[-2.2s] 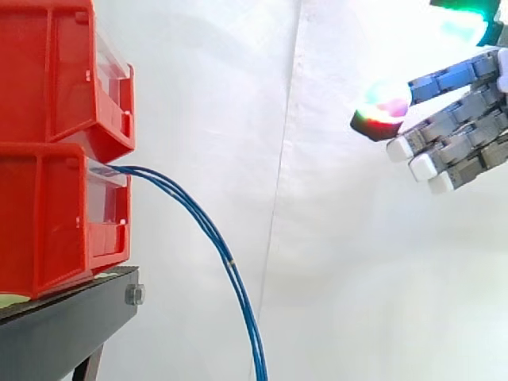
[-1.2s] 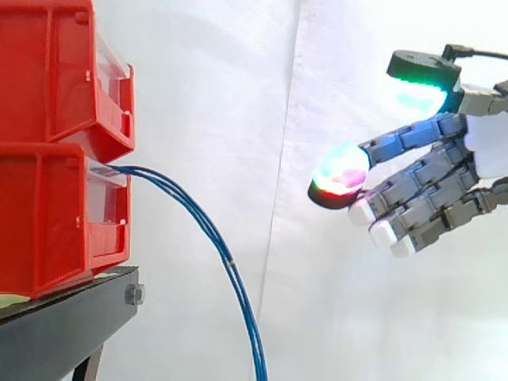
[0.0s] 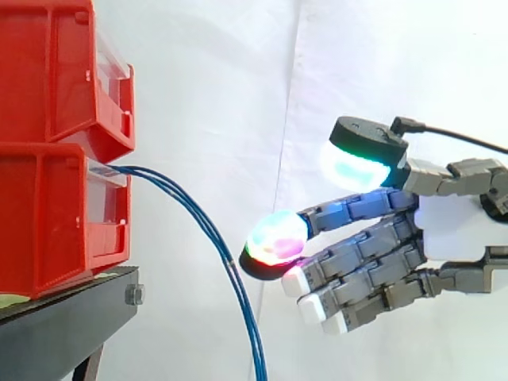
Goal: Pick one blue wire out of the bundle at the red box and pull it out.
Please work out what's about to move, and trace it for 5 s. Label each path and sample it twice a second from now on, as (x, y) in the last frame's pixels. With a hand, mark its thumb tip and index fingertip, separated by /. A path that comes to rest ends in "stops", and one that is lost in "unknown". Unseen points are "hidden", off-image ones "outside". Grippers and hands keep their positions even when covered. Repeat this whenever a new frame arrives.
robot hand: (336, 164)/(265, 242) (317, 237)/(249, 312) (281, 256)/(208, 332) (261, 247)/(189, 325) (256, 238)/(188, 310) (252, 249)/(188, 303) (249, 261)/(191, 300) (248, 264)/(195, 297) (248, 265)/(198, 295) (251, 254)/(198, 295) (246, 253)/(199, 284)

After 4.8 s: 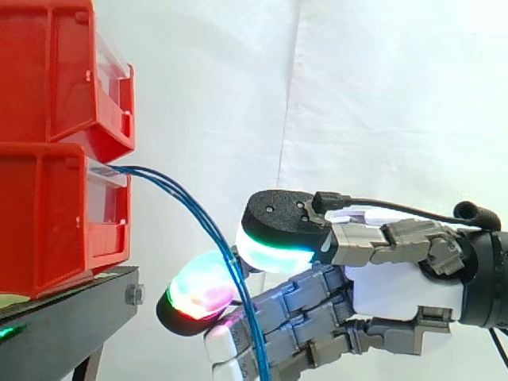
bundle of blue wires: (221, 239) (225, 240) (231, 239) (249, 231) (278, 216) (285, 198) (302, 175) (308, 173) (317, 166) (324, 161) (332, 158)
robot hand: (248, 249)/(194, 287) (244, 260)/(206, 278) (248, 256)/(209, 274) (275, 255)/(241, 274) (306, 233)/(276, 254) (306, 204)/(276, 226) (314, 170)/(283, 193) (325, 173)/(296, 195) (342, 167)/(308, 186) (348, 159)/(315, 181) (352, 147)/(317, 174)

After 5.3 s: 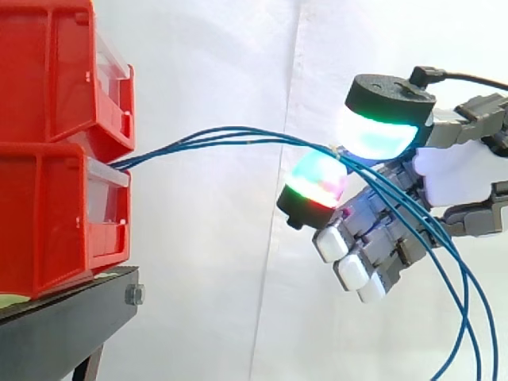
bundle of blue wires: (337, 156) (337, 156) (337, 155) (354, 145) (358, 143) (362, 139) (363, 139) (363, 138) (363, 137) (363, 137) (360, 130)
robot hand: (354, 140)/(317, 170) (358, 146)/(324, 172) (363, 152)/(330, 175) (398, 145)/(351, 167) (394, 139)/(360, 165) (407, 141)/(373, 164) (412, 133)/(379, 166) (415, 133)/(383, 166) (432, 143)/(383, 166) (414, 138)/(382, 167) (417, 125)/(391, 160)

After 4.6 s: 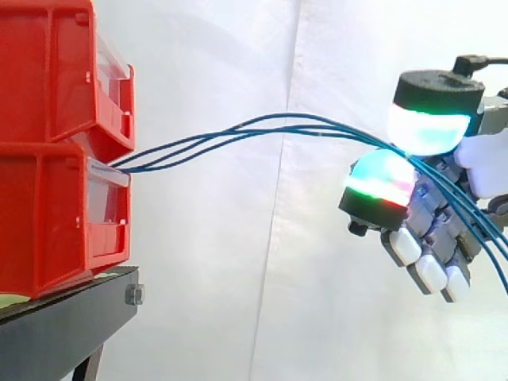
bundle of blue wires: (363, 137) (359, 128) (355, 119) (352, 113) stops
robot hand: (407, 137)/(383, 167) (419, 122)/(393, 158) (432, 108)/(404, 149) (451, 113)/(413, 145) (470, 128)/(419, 142) (468, 124)/(421, 140) (471, 128)/(421, 141) (483, 136)/(422, 144) (478, 129)/(427, 142) (473, 122)/(431, 140) (468, 120)/(433, 142)

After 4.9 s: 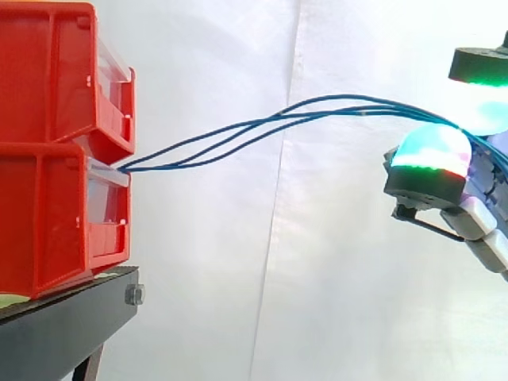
bundle of blue wires: (352, 108) (352, 117) (352, 124) (352, 123) (352, 122) (352, 119) (349, 110) (346, 100) (345, 98) (345, 95) (344, 91)
robot hand: (468, 117)/(434, 139) (467, 133)/(429, 153) (467, 143)/(426, 164) (471, 129)/(426, 160) (475, 115)/(426, 157) (479, 103)/(428, 152) (482, 102)/(436, 139) (485, 100)/(444, 127) (462, 64)/(445, 124) (463, 59)/(444, 121) (483, 82)/(443, 116)

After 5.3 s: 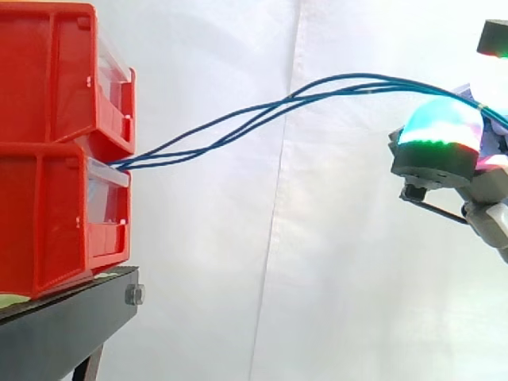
bundle of blue wires: (343, 88) (342, 87) (341, 83) (340, 81) (336, 67) (333, 55) (332, 54) (332, 53) (330, 50) (329, 42) (328, 36)
robot hand: (495, 95)/(443, 113) (494, 94)/(441, 112) (487, 92)/(444, 110) (481, 70)/(447, 98) (496, 40)/(456, 79) (506, 15)/(463, 62) (502, 10)/(460, 61) (498, 4)/(458, 59) (497, 0)/(457, 51) (506, 0)/(462, 33) (506, 0)/(466, 25)

